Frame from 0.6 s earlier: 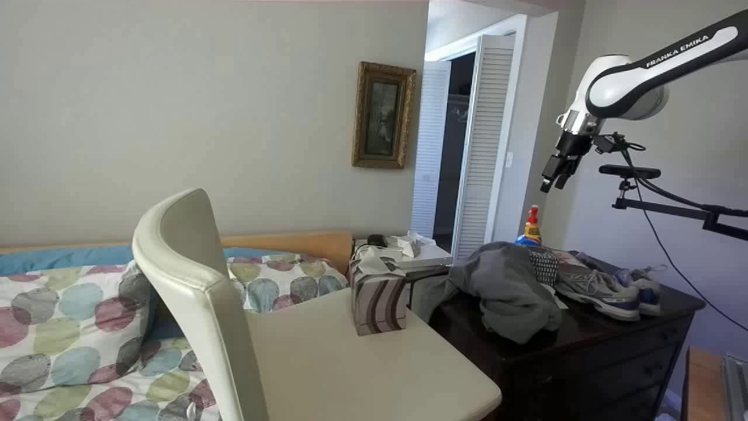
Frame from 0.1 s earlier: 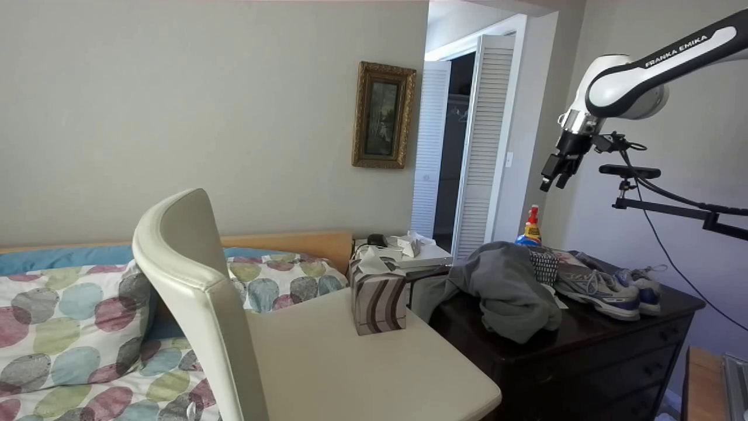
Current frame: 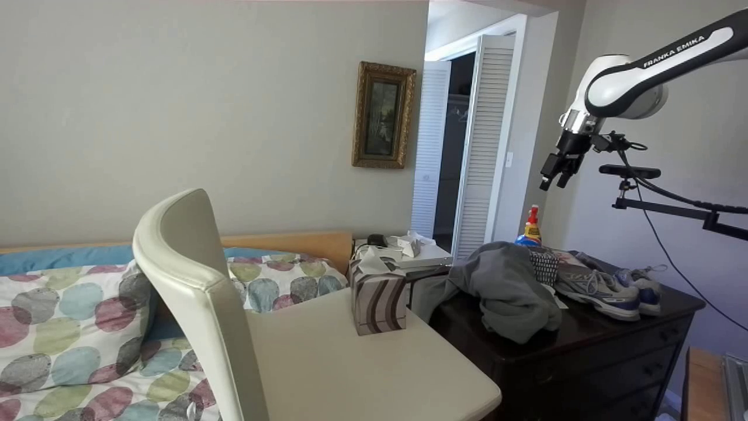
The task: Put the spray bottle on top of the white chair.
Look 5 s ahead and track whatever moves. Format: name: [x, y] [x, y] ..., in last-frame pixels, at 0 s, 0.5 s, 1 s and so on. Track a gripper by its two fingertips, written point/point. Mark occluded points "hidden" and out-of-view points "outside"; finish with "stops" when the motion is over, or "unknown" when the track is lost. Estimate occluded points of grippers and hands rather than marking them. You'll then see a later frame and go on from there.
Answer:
blue spray bottle: [527, 241] [527, 241] [527, 241] [527, 241] [527, 241] [527, 241] [527, 241] [526, 241] [525, 237] [525, 224] [524, 212]
gripper: [560, 188]/[544, 190] [565, 180]/[542, 180] [553, 189]/[528, 185] [551, 191]/[526, 187] [553, 201]/[528, 197] [546, 206]/[525, 202] [540, 208]/[525, 205] [538, 210]/[529, 209] [537, 210]/[531, 209] [537, 196]/[531, 195] [543, 175]/[537, 174]

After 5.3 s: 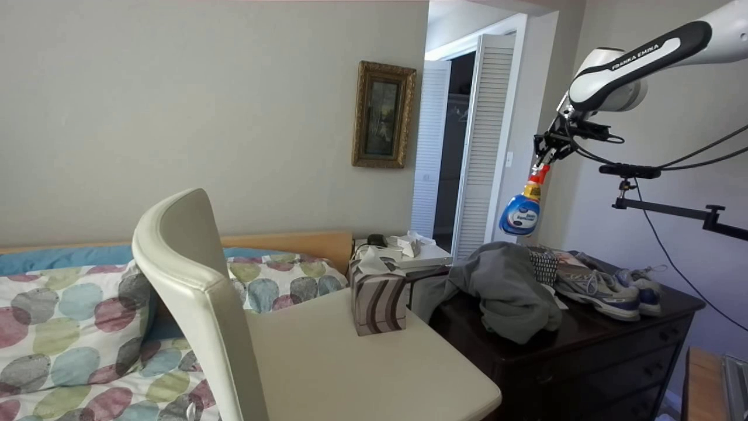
blue spray bottle: [524, 206] [518, 205] [517, 222] [520, 243] [531, 265] [528, 266] [514, 271] [489, 282] [451, 296] [413, 307] [411, 324]
gripper: [544, 168]/[538, 167] [540, 161]/[534, 160] [534, 170]/[530, 170] [533, 191]/[531, 193] [540, 208]/[538, 210] [540, 208]/[538, 211] [529, 215]/[529, 219] [496, 210]/[499, 214] [452, 226]/[456, 231] [412, 228]/[415, 233] [405, 243]/[408, 248]

